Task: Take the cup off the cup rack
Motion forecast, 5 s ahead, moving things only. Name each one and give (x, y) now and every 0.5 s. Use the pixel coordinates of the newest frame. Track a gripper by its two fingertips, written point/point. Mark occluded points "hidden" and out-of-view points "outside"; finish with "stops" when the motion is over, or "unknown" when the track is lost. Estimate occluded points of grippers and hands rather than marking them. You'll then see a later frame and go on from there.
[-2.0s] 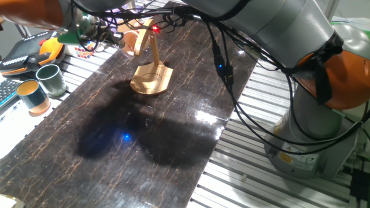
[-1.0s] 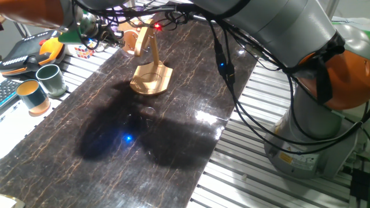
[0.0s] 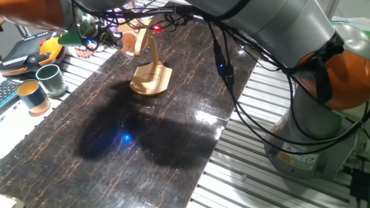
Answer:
pink and cream mug: (132, 43) (131, 43) (129, 46) (128, 49) (126, 56) (125, 66) (125, 70) (127, 72) (127, 73) (125, 80) (120, 90)
robot gripper: (120, 48)/(123, 46) (119, 49)/(121, 47) (116, 52)/(119, 50) (114, 55)/(117, 53) (112, 62)/(115, 60) (110, 72)/(114, 70) (111, 75)/(114, 73) (112, 76)/(115, 74) (112, 76)/(116, 75) (109, 81)/(112, 80) (104, 91)/(107, 90)

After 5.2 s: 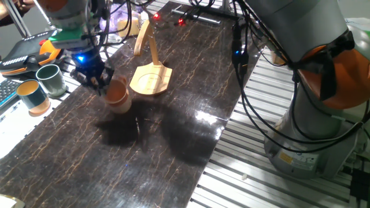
pink and cream mug: (118, 96) (114, 101) (114, 103) (114, 105) (114, 107) (113, 108) (111, 109) stops
robot gripper: (101, 96)/(105, 95) (98, 101)/(101, 99) (97, 103)/(101, 101) (97, 104)/(101, 102) (97, 105)/(101, 103) (96, 105)/(100, 103) (95, 104)/(101, 103) (92, 102)/(103, 101) (94, 93)/(105, 92) (102, 76)/(109, 75) (110, 73)/(114, 72)

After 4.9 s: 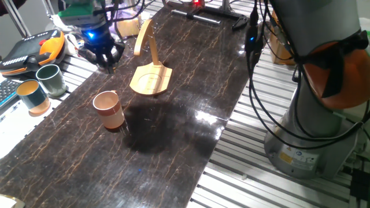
robot gripper: (108, 73)/(112, 73) (116, 69)/(120, 68) (122, 66)/(126, 65) (123, 65)/(127, 64) stops

